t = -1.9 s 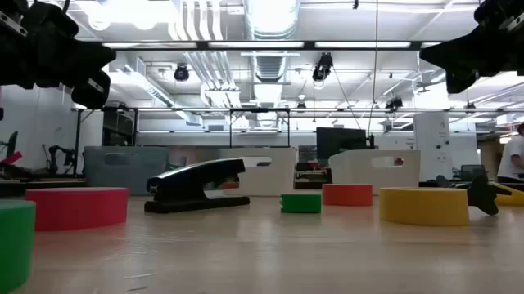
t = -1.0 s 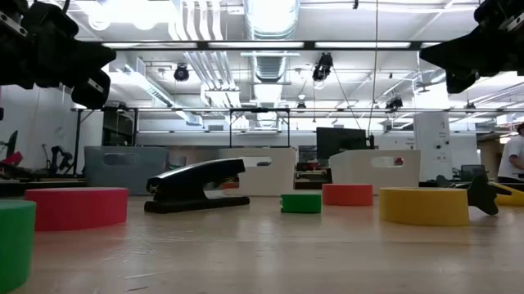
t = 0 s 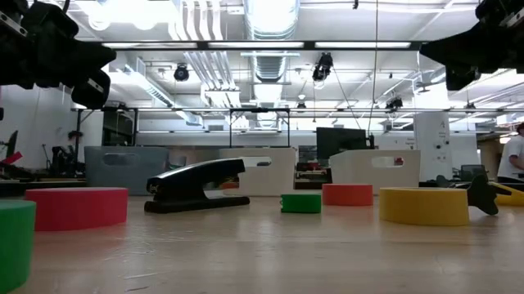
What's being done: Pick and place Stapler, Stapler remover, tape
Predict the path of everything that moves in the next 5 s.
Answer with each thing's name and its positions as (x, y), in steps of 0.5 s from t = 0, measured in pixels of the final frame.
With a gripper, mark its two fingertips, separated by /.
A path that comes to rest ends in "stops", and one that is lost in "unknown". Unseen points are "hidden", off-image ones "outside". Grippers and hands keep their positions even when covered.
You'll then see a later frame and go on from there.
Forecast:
red tape roll: (347, 194) (347, 194) (347, 194) (347, 194) (347, 194) (349, 194) (344, 160) hidden hidden hidden hidden
robot's right gripper: (420, 51)/(420, 51) (421, 19)/(421, 19) (381, 57)/(378, 64) (347, 126)/(341, 127) (348, 181)/(342, 175) (352, 192)/(348, 189) (352, 179)/(350, 178) (343, 80)/(343, 81) (350, 119)/(351, 119) (353, 160)/(355, 160) (352, 173)/(354, 173)

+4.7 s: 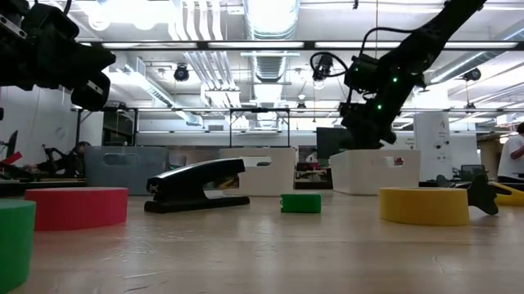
yellow tape roll: (423, 206) (423, 206) (423, 206) (423, 206) (423, 206) (425, 206) (427, 207) (425, 196) (414, 174) (374, 115) (353, 80)
robot's right gripper: (351, 165)/(352, 165) (352, 174)/(354, 174) (357, 168)/(361, 168) (355, 117)/(358, 120) (369, 82)/(362, 89) (396, 148)/(383, 150) (415, 185)/(396, 185) (404, 199)/(397, 198) (391, 171)/(386, 171) (361, 106)/(359, 106) (351, 77)/(351, 77)

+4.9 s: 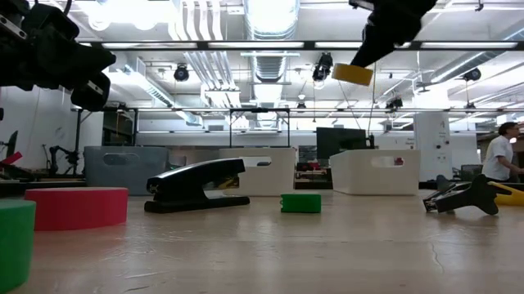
yellow tape roll: (352, 74) (355, 101) (357, 128) (359, 155) hidden hidden hidden hidden hidden hidden hidden
robot's right gripper: (350, 74)/(350, 74) (357, 98)/(358, 98) (356, 123)/(357, 123) (361, 154)/(362, 154) (358, 170)/(359, 170) (358, 171)/(359, 170) (361, 150)/(365, 150) (400, 121)/(399, 127) outside outside outside

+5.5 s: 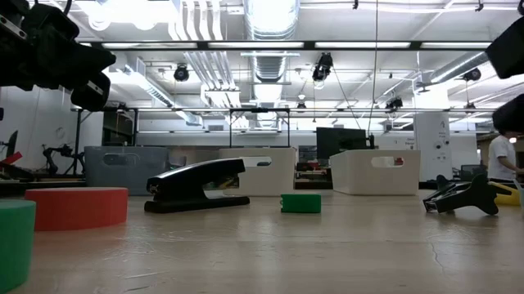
small pale green stapler: hidden hidden hidden hidden hidden (517, 169) (426, 101) (304, 83) (273, 114) (261, 158) hidden
robot's right gripper: outside outside outside outside outside outside (444, 80)/(444, 80) (311, 73)/(311, 73) (274, 105)/(274, 105) (267, 149)/(267, 149) (269, 164)/(269, 164)

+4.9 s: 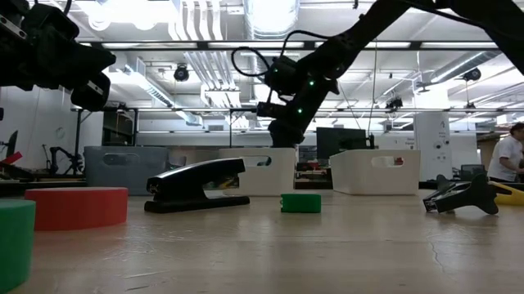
black staple remover: (465, 197) (465, 197) (465, 197) (465, 197) (464, 197) (460, 197) (459, 197) (420, 173) (349, 133) (280, 114) (269, 136)
robot's right gripper: (269, 165)/(269, 165) (281, 142)/(281, 142) (366, 82)/(357, 90) (479, 99)/(463, 107) (507, 159)/(484, 164) (502, 176)/(477, 178) (481, 181)/(466, 182) (471, 182)/(470, 182) (345, 99)/(345, 99) (284, 96)/(284, 96) (275, 146)/(275, 146)

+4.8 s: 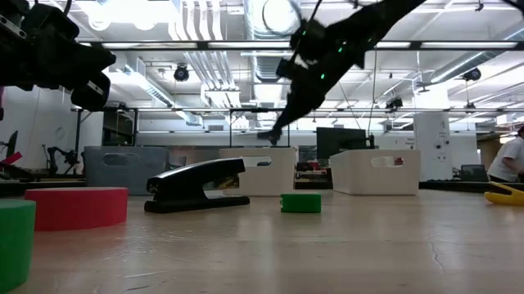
robot's right gripper: (275, 127)/(275, 127) (275, 157)/(275, 157) (277, 159)/(277, 159) (278, 155)/(279, 156) (316, 110)/(314, 115) (474, 62)/(463, 71) outside outside outside outside outside

